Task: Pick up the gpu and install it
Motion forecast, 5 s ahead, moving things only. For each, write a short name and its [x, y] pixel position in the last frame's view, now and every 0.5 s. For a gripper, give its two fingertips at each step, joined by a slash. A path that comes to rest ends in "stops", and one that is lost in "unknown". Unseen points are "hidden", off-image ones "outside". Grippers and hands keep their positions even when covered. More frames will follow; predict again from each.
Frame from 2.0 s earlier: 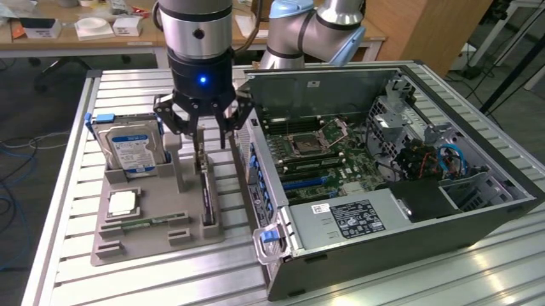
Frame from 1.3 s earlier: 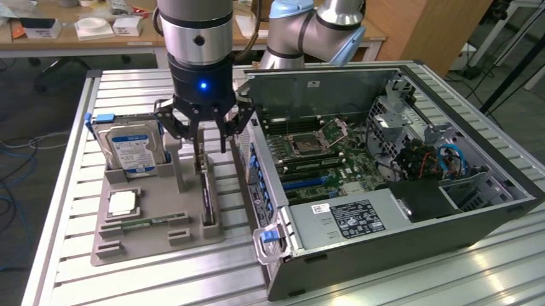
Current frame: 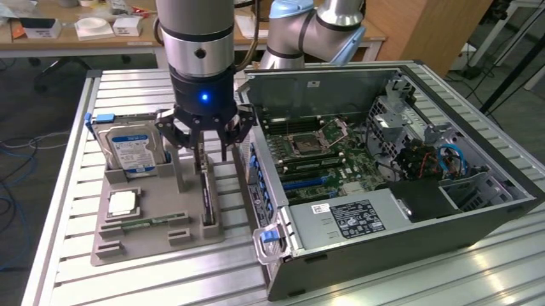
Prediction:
gripper: [223, 160]/[200, 163] [223, 162]/[200, 164] [223, 164]/[200, 166] [223, 167]/[199, 170] [220, 171]/[197, 174] [220, 175]/[197, 177] [220, 178]/[198, 181] [221, 181]/[198, 184] stops

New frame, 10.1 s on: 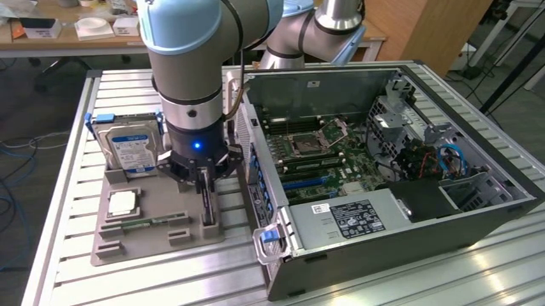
gripper: [212, 191]/[201, 192] [213, 191]/[201, 192] [212, 191]/[202, 192] [211, 191]/[202, 192] [211, 191]/[202, 192] [211, 191]/[202, 192] [211, 190]/[202, 191] [211, 189]/[202, 190] [211, 186]/[202, 187] [211, 183]/[201, 184] [210, 180]/[201, 181]

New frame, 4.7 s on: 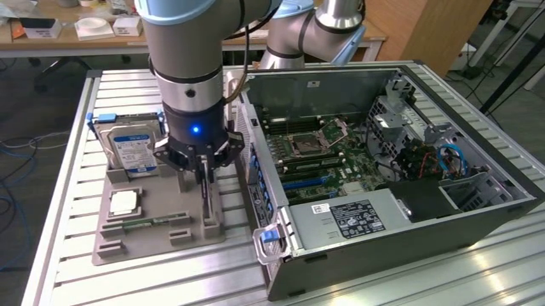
graphics card: [204, 175] [204, 173] [204, 168] [204, 166] [204, 166] [204, 166] [204, 165] [203, 162] [203, 158] [202, 152] [201, 146]
gripper: [211, 182]/[201, 183] [210, 178]/[201, 179] [210, 174]/[200, 175] [210, 172]/[200, 173] [210, 172]/[200, 173] [210, 172]/[200, 173] [210, 171]/[200, 172] [209, 168]/[199, 169] [209, 163]/[199, 164] [208, 157]/[198, 158] [208, 149]/[197, 150]

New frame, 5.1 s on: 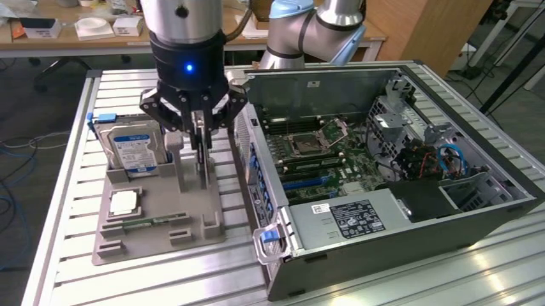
graphics card: [201, 144] [200, 135] [199, 124] [198, 112] [197, 108] [197, 105] [197, 103] [197, 99] stops
gripper: [208, 147]/[197, 148] [207, 138]/[196, 139] [206, 128]/[194, 129] [205, 118]/[193, 118] [205, 111]/[192, 112] [205, 111]/[192, 111] [205, 108]/[192, 109] [204, 104]/[192, 105] stops

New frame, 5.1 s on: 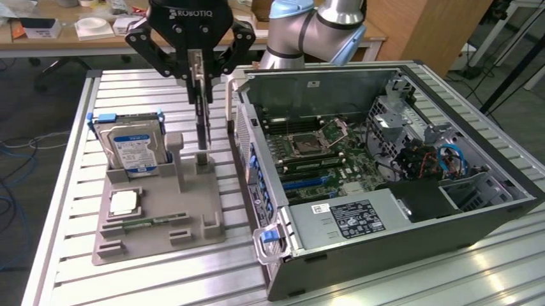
graphics card: [200, 98] [204, 98] [210, 97] [215, 97] [220, 97] [226, 96] [231, 96] [235, 96] [238, 96] [242, 96] [245, 95]
gripper: [207, 104]/[194, 105] [211, 104]/[198, 104] [215, 103]/[203, 104] [220, 103]/[208, 104] [225, 102]/[212, 103] [230, 102]/[218, 103] [235, 102]/[222, 102] [238, 101]/[226, 102] [241, 101]/[229, 102] [244, 101]/[232, 102] [248, 101]/[236, 101]

